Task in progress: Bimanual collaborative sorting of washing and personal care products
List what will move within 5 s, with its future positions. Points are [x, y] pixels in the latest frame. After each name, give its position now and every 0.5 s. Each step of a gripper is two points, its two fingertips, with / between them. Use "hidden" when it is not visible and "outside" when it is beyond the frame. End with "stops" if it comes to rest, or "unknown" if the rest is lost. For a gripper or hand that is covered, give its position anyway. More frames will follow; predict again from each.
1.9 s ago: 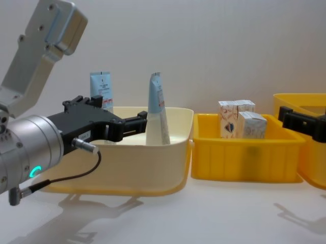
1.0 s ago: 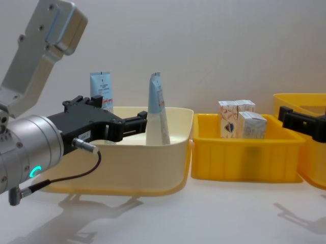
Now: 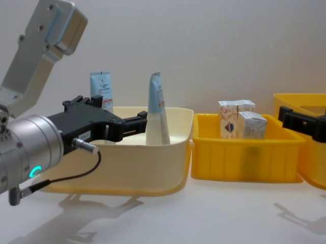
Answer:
right gripper: [282, 115]/[325, 113] [259, 113]/[307, 110] [247, 104]/[295, 102] [243, 98]/[289, 96] [232, 103]/[276, 102] [226, 107]/[268, 106] [226, 110]/[268, 108] [227, 113]/[268, 110] [228, 114]/[267, 112] [228, 115]/[266, 113] [236, 116]/[261, 114]

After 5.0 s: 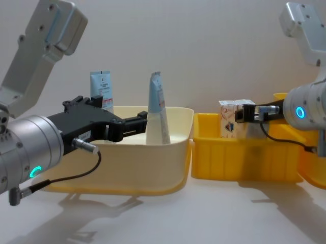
white patterned soap box: [253, 138] [255, 138] [255, 138] [254, 136] [248, 106] [265, 51] [283, 11] [298, 28] [312, 45] [320, 75] [317, 124]
right gripper: [236, 116]/[261, 114] [238, 116]/[257, 114] [238, 115]/[256, 114] [238, 113]/[256, 112] [236, 78]/[255, 77] [255, 35]/[273, 34] [273, 2]/[291, 2] [289, 11]/[304, 11] [305, 21]/[318, 20] [311, 35]/[325, 35] [302, 57]/[325, 56]

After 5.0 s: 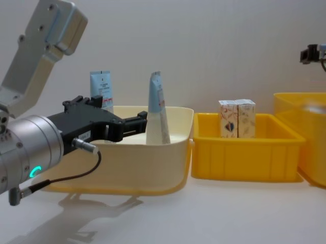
left gripper: [99, 101]/[144, 121] [99, 101]/[144, 121] [99, 101]/[144, 121] [99, 101]/[144, 121] [99, 101]/[144, 121] [99, 101]/[144, 121] [99, 102]/[143, 121] [106, 103]/[145, 122] [115, 95]/[150, 111] [126, 89]/[163, 104] [138, 84]/[177, 98]
right gripper: [302, 57]/[325, 56] [296, 60]/[325, 60] [292, 63]/[325, 62] stops

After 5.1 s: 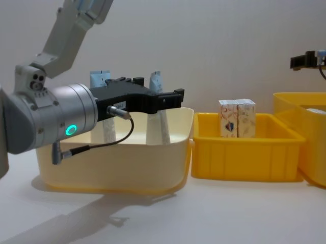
blue and white tube: [158, 121] [158, 121] [158, 121] [158, 121] [158, 121] [158, 121] [160, 119] [160, 118] [160, 118] [160, 117] [162, 114]
left gripper: [140, 83]/[180, 97] [128, 88]/[168, 101] [120, 92]/[159, 105] [126, 93]/[163, 103] [129, 91]/[164, 100] [130, 88]/[165, 98] [141, 86]/[174, 95] [150, 86]/[175, 93] [158, 86]/[174, 89] [161, 86]/[172, 89] [165, 84]/[171, 86]

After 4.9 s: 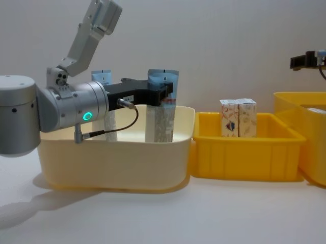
blue and white tube: [160, 117] [167, 102] [176, 85] [191, 59] [197, 34] [197, 24] [196, 19] stops
left gripper: [164, 87]/[170, 89] [170, 71]/[176, 73] [180, 54]/[185, 55] [195, 25]/[200, 27] [199, 4]/[205, 4] [199, 0]/[204, 0] stops
right gripper: [292, 63]/[325, 62] [292, 63]/[325, 62] [292, 63]/[325, 62] [291, 63]/[325, 62] [276, 50]/[315, 51] [259, 38]/[295, 39] [244, 38]/[276, 38] [231, 51]/[259, 49] [209, 50]/[236, 48] [188, 46]/[214, 43] [175, 43]/[202, 40]

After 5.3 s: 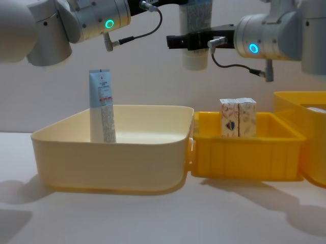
blue and white tube: [196, 18] [192, 21] [190, 22] [189, 22] [189, 22] [189, 22] [189, 22] [191, 21] [210, 14] [256, 4] [285, 1]
left gripper: [198, 0]/[203, 0] [198, 0]/[203, 0] [198, 0]/[203, 0] [198, 0]/[203, 0] [198, 0]/[203, 0] [195, 0]/[204, 0] [187, 0]/[209, 0] [180, 0]/[212, 0] [176, 0]/[213, 0] stops
right gripper: [168, 42]/[197, 39] [163, 41]/[192, 38] [164, 40]/[187, 37] [165, 39]/[186, 37] [166, 39]/[184, 37] [166, 39]/[183, 37] [166, 39]/[183, 37] [168, 38]/[186, 36] [187, 32]/[205, 30] [233, 19]/[251, 18] [263, 10]/[281, 9]

